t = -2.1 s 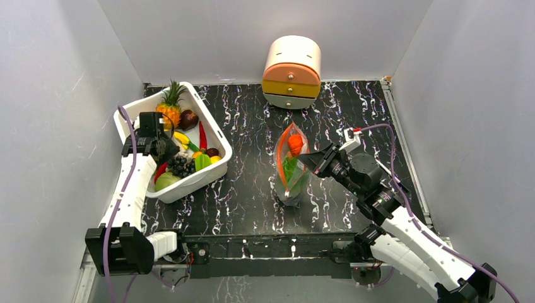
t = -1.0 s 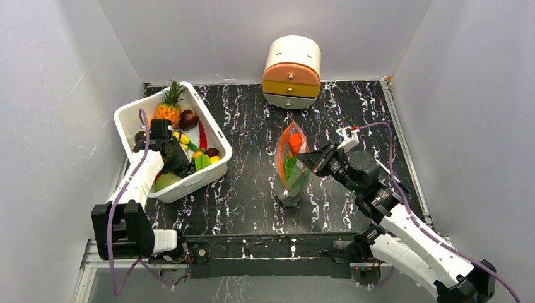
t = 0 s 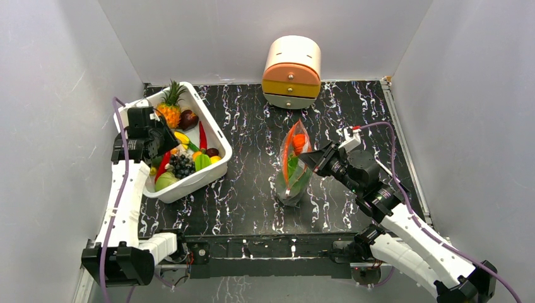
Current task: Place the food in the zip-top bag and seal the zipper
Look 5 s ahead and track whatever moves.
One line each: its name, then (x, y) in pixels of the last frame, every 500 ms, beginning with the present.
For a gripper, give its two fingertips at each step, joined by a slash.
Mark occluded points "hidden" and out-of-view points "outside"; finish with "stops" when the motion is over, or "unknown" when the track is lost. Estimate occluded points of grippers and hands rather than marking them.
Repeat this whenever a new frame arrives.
bunch of dark grapes: (181, 166) (182, 166) (183, 166) (185, 160) (196, 146) (225, 145) (261, 150) (279, 163) stops
robot's left gripper: (171, 144)/(177, 141) (172, 169)/(191, 159) (179, 168)/(186, 164) (178, 156)/(183, 153) (190, 140)/(195, 137) (224, 137)/(227, 136) (268, 146)/(270, 146) (279, 157)/(281, 157) (285, 158)/(288, 158) (282, 156)/(286, 156) (277, 155)/(291, 156)

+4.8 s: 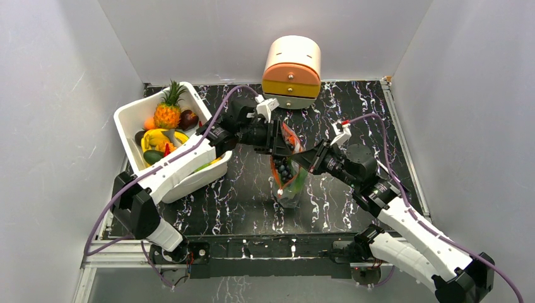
clear zip-top bag with orange zipper: (289, 167) (288, 169) (291, 173) (294, 177) (295, 178) (294, 178) (288, 170) (277, 164) (282, 167) (286, 167) (287, 168)
green lettuce: (291, 180) (291, 181) (294, 184) (298, 188) (298, 188) (296, 188) (286, 180) (266, 171) (275, 180) (280, 182) (281, 182)
small orange pumpkin: (288, 146) (288, 147) (290, 150) (292, 152) (293, 153) (293, 154) (287, 148) (277, 141) (288, 149) (299, 152) (302, 153)
robot's left gripper: (286, 154)/(292, 155) (278, 154)/(290, 155) (266, 143)/(280, 145) (266, 148)/(283, 153) (272, 141)/(286, 147) (267, 139)/(273, 142) (267, 144)/(267, 144) (274, 143)/(274, 143) (279, 145)/(279, 145) (274, 143)/(276, 144) (252, 131)/(273, 135)
robot's right gripper: (291, 156)/(291, 156) (292, 153)/(292, 153) (297, 154)/(297, 154) (297, 158)/(297, 158) (295, 159)/(295, 159) (295, 159)/(295, 159) (295, 159)/(295, 159) (295, 158)/(295, 158) (297, 160)/(297, 160) (302, 159)/(302, 159) (302, 159)/(302, 159)

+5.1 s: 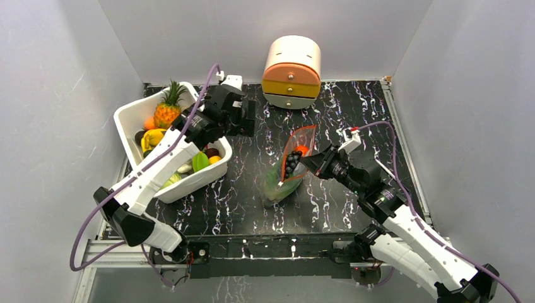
bunch of dark grapes: (293, 162) (292, 162) (293, 162) (293, 162) (293, 162) (293, 162) (293, 162) (293, 162) (291, 162) (284, 160) (277, 163)
white oyster mushroom: (181, 161) (181, 161) (181, 161) (181, 162) (182, 163) (182, 163) (182, 155) (178, 142) (192, 128) (225, 124) (263, 136)
small orange pumpkin: (302, 153) (301, 152) (302, 153) (303, 153) (303, 153) (303, 153) (303, 153) (303, 153) (302, 153) (298, 153) (291, 151)
robot's left gripper: (223, 123)/(249, 126) (181, 131)/(201, 126) (168, 157)/(188, 148) (173, 164)/(194, 155) (178, 163)/(189, 158) (182, 160)/(186, 157) (180, 153)/(184, 151) (179, 141)/(183, 139) (198, 126)/(202, 124) (237, 120)/(239, 120) (272, 135)/(274, 136)
robot's right gripper: (301, 159)/(301, 159) (302, 159)/(302, 159) (305, 159)/(305, 159) (303, 159)/(303, 159) (303, 159)/(303, 159) (302, 159)/(302, 159) (303, 159)/(303, 159) (303, 159)/(303, 159) (298, 158)/(298, 158) (290, 158)/(290, 158) (285, 160)/(285, 160)

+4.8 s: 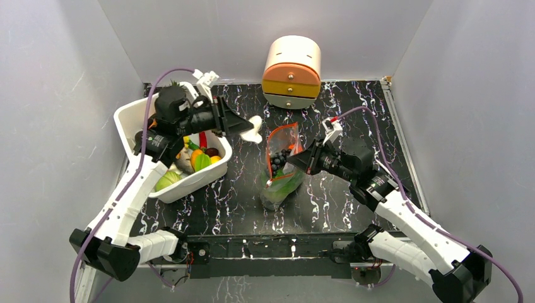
clear zip-top bag with orange zipper: (281, 168) (279, 170) (282, 176) (284, 178) (285, 179) (287, 181) (289, 182) (290, 179) (287, 169) (290, 165) (292, 165)
bunch of dark grapes: (279, 162) (274, 164) (273, 166) (272, 167) (272, 169) (271, 170) (271, 173) (274, 171) (278, 162) (287, 155) (290, 154)
white oyster mushroom: (252, 130) (277, 144) (280, 154) (280, 159) (280, 163) (279, 168) (280, 172) (284, 170) (288, 164) (295, 160) (298, 161)
green lettuce: (280, 184) (278, 186) (284, 191) (287, 193) (289, 194) (292, 196) (295, 197) (295, 194) (287, 186) stops
robot's left gripper: (249, 123)/(252, 124) (276, 138)/(278, 139) (279, 149)/(283, 150) (284, 151)/(288, 152) (278, 151)/(289, 156) (261, 135)/(275, 140) (252, 149)/(266, 155) (268, 163)/(268, 163) (277, 146)/(277, 146) (273, 145)/(279, 146) (252, 137)/(271, 140)
robot's right gripper: (287, 159)/(287, 159) (285, 160)/(285, 160) (285, 161)/(285, 161) (285, 160)/(285, 160) (285, 160)/(285, 160) (287, 159)/(287, 159) (288, 161)/(288, 161) (287, 161)/(287, 161) (291, 155)/(291, 155) (296, 154)/(296, 154) (300, 160)/(300, 160)

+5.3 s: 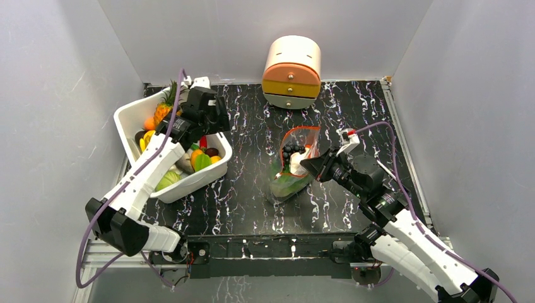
clear zip-top bag with orange zipper: (293, 166) (294, 166) (294, 166) (295, 166) (295, 165) (295, 165) (293, 167) (289, 171) (288, 175) (289, 178) (288, 182)
bunch of dark grapes: (293, 154) (293, 154) (293, 154) (293, 154) (294, 154) (294, 154) (292, 154) (283, 157) (279, 162) (278, 165) (274, 172)
white oyster mushroom: (299, 162) (300, 162) (301, 162) (301, 162) (301, 162) (302, 162) (298, 163) (287, 164) (284, 166) (283, 168) (280, 171)
red chili pepper: hidden (166, 162) (166, 162) (166, 162) (166, 163) (167, 163) (176, 152) (190, 129) (196, 120) (255, 132) (265, 135)
green lettuce: (288, 182) (289, 182) (289, 182) (289, 182) (289, 182) (290, 182) (289, 183) (288, 188) (288, 192) (290, 195) (293, 196)
robot's left gripper: (205, 125)/(225, 122) (175, 134)/(192, 127) (167, 150)/(180, 145) (163, 151)/(172, 148) (165, 155)/(171, 153) (170, 153)/(172, 152) (181, 134)/(183, 133) (193, 114)/(194, 114) (214, 111)/(215, 110) (260, 118)/(261, 117) (272, 129)/(273, 129)
robot's right gripper: (301, 162)/(301, 162) (302, 163)/(302, 163) (303, 162)/(303, 162) (303, 161)/(303, 161) (303, 161)/(303, 161) (305, 161)/(305, 161) (298, 162)/(298, 162) (290, 161)/(290, 161) (290, 161)/(290, 161) stops

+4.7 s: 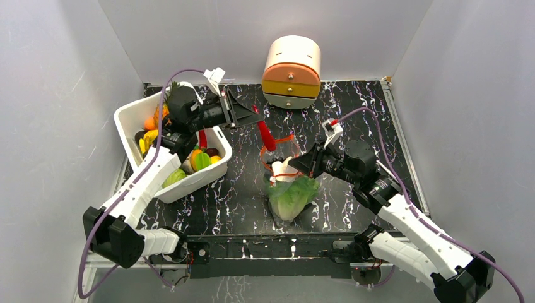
clear zip-top bag with orange zipper: (289, 180) (287, 183) (273, 179) (275, 179) (283, 182) (284, 184) (285, 185) (285, 186) (288, 186) (295, 188) (296, 189)
bunch of dark grapes: (278, 167) (271, 176) (258, 171) (261, 167) (270, 170) (271, 171) (271, 173) (271, 173) (274, 175) (279, 178) (280, 178)
white oyster mushroom: (283, 170) (277, 171) (266, 168) (270, 169) (278, 171) (279, 172) (278, 173) (278, 173) (282, 174) (287, 175) (287, 175)
red chili pepper: (265, 132) (264, 138) (265, 145) (277, 166) (288, 181) (290, 184) (293, 184) (295, 184) (298, 185) (304, 186) (305, 186)
green lettuce: (292, 197) (294, 195) (280, 192) (277, 194) (283, 198) (284, 200) (286, 202) (287, 203) (291, 203) (298, 205) (300, 205)
robot's left gripper: (263, 119)/(263, 118) (271, 129)/(272, 129) (258, 126)/(259, 125) (282, 158)/(283, 157) (286, 165)/(288, 165) (286, 170)/(289, 170) (268, 151)/(280, 152) (252, 154)/(268, 156) (225, 134)/(240, 133) (187, 128)/(200, 124) (170, 141)/(184, 136)
robot's right gripper: (289, 162)/(289, 162) (285, 158)/(285, 158) (271, 155)/(271, 155) (282, 164)/(282, 164) (284, 165)/(284, 165) (284, 165)/(284, 165) (286, 166)/(286, 166) (289, 165)/(289, 165) (293, 165)/(293, 165) stops

